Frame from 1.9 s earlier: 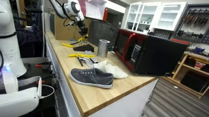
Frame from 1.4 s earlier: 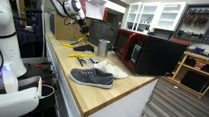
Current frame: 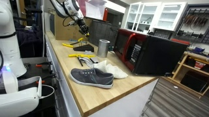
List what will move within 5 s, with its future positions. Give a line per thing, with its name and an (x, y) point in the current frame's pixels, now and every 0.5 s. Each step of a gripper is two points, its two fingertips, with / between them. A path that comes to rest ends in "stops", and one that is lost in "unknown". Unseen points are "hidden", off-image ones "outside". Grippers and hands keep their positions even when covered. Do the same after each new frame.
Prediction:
yellow T-handle hex key: (87, 37) (85, 37) (83, 36) (85, 35) (85, 35) (84, 35) (83, 34) (81, 34) (83, 33) (85, 34) (87, 36)
gripper: (87, 37)/(88, 36) (84, 36)/(85, 36) (84, 34)/(85, 34) (86, 34)/(87, 33) (86, 33)/(87, 33) (85, 34)/(85, 33) (84, 33)/(85, 32) (81, 32)/(82, 32) (84, 32)/(85, 31) (86, 33)/(87, 32) (88, 35)/(89, 34)

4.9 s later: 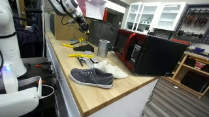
yellow T-handle hex key: (87, 35) (87, 36) (86, 36) (86, 37) (85, 38) (85, 38) (86, 38) (86, 39) stops
gripper: (88, 35)/(89, 34) (88, 35)/(89, 35) (87, 35)/(88, 35) (86, 36)/(87, 36) (86, 37)/(87, 36) (86, 37)/(87, 37) (86, 37)/(87, 37) (86, 38)/(88, 38) (86, 40)/(87, 39) stops

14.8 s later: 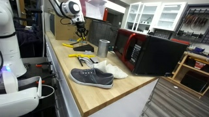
gripper: (84, 40)/(85, 40) (84, 40)/(85, 40) (84, 40)/(85, 40) (84, 40)/(85, 40) (83, 40)/(85, 40) (84, 41)/(85, 40) (83, 41)/(86, 40) (82, 39)/(89, 36) (80, 37)/(88, 33) (80, 36)/(86, 32) (81, 34)/(87, 30)

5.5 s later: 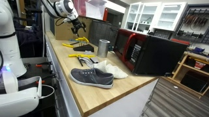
gripper: (79, 36)/(85, 32) (77, 39)/(82, 34) (75, 40)/(80, 35) (77, 38)/(82, 33) (76, 39)/(81, 34) (77, 39)/(81, 34) (77, 40)/(81, 36) (77, 40)/(81, 36) (77, 40)/(81, 36) (79, 41)/(82, 36) (80, 41)/(82, 36)

